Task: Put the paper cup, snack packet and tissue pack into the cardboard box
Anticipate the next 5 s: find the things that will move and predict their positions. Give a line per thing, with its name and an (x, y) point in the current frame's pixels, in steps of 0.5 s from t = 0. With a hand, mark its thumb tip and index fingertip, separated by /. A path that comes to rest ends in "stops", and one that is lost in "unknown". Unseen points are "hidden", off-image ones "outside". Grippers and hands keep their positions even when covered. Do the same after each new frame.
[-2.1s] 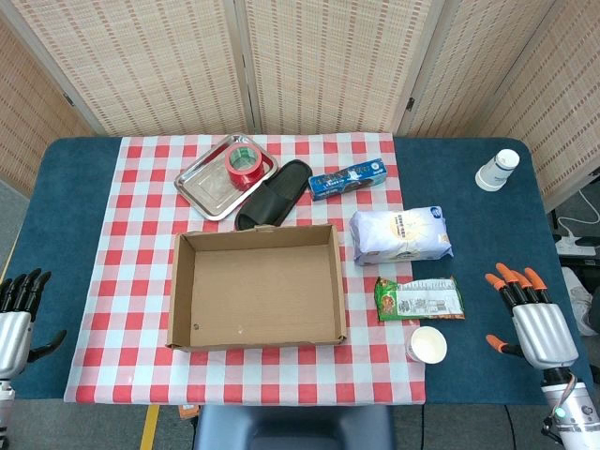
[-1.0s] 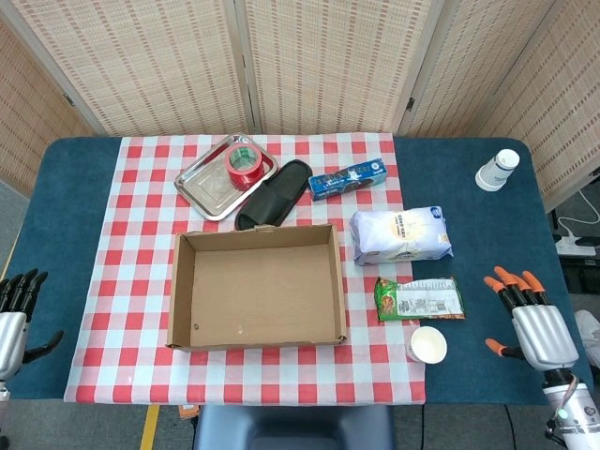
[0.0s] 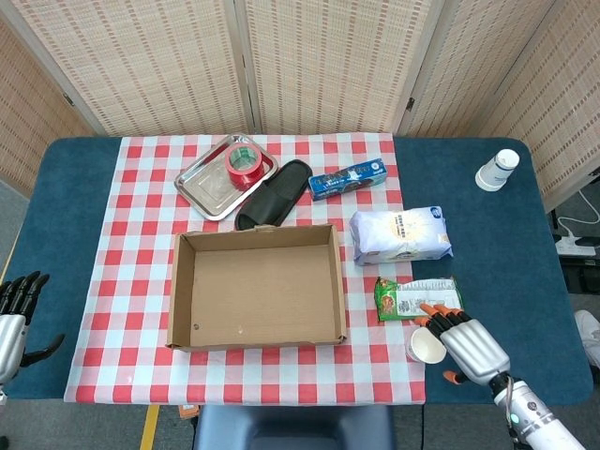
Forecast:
white paper cup: (426, 345) (426, 345) (425, 345) (424, 344) (420, 336) (386, 309) (303, 290) (280, 297) (300, 312) (312, 308) (311, 307)
right robot hand: (444, 373)/(415, 321) (435, 369)/(411, 317) (427, 367)/(406, 321) (421, 364)/(405, 326) (417, 356)/(402, 319) (384, 329)/(367, 291) (306, 310)/(283, 274) (286, 301)/(252, 257) (347, 297)/(313, 245) (423, 311)/(404, 268) (435, 323)/(420, 281)

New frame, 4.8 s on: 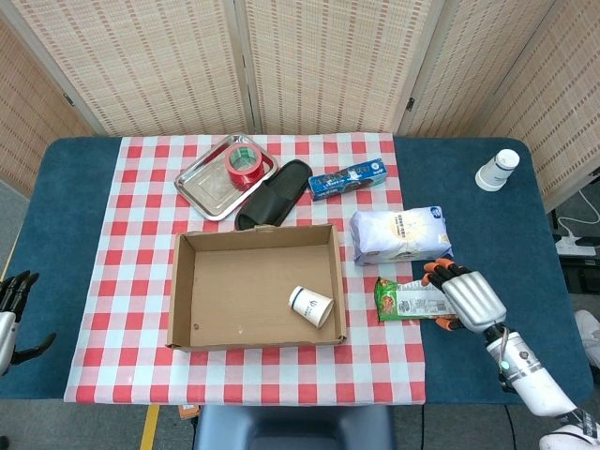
green snack packet: (419, 299) (419, 299) (419, 299) (419, 299) (419, 299) (419, 302) (417, 303) (411, 295) (342, 247) (274, 262) (277, 304)
right robot hand: (437, 321)/(423, 282) (431, 326)/(416, 279) (429, 327)/(413, 279) (426, 325)/(412, 279) (424, 325)/(411, 281) (421, 318)/(412, 281) (416, 312)/(411, 282) (412, 304)/(406, 275) (353, 260)/(341, 226) (279, 272)/(266, 243) (292, 273)/(262, 223)

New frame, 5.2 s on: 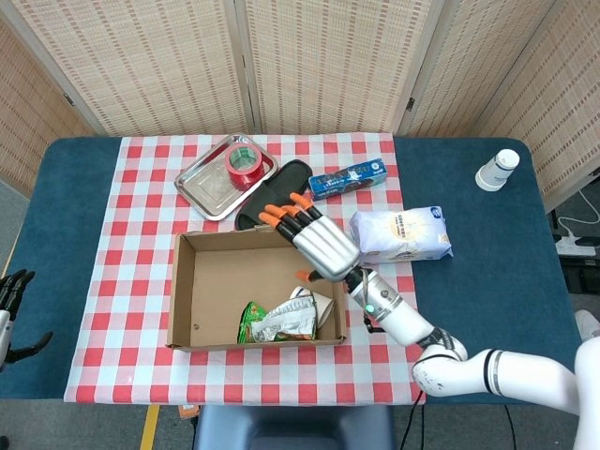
lavender tissue pack: (400, 235) (400, 235) (400, 235) (400, 235) (400, 235) (398, 235) (394, 226) (347, 216) (288, 241) (244, 279) (246, 287)
right robot hand: (297, 274)/(261, 216) (414, 247)/(391, 185) (425, 260)/(405, 200) (425, 258)/(407, 200) (408, 257)/(391, 204) (398, 254)/(387, 213) (397, 247)/(385, 203) (360, 242)/(335, 190) (308, 266)/(275, 216) (267, 299)/(229, 253) (276, 299)/(234, 243)

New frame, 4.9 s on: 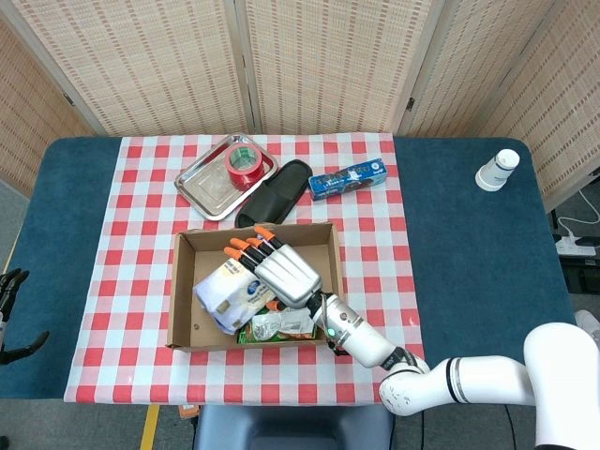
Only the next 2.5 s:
right robot hand: (268, 305)/(226, 249) (306, 277)/(265, 218) (460, 241)/(460, 169) (525, 273)/(531, 245) (516, 286)/(522, 266) (512, 284)/(518, 264)

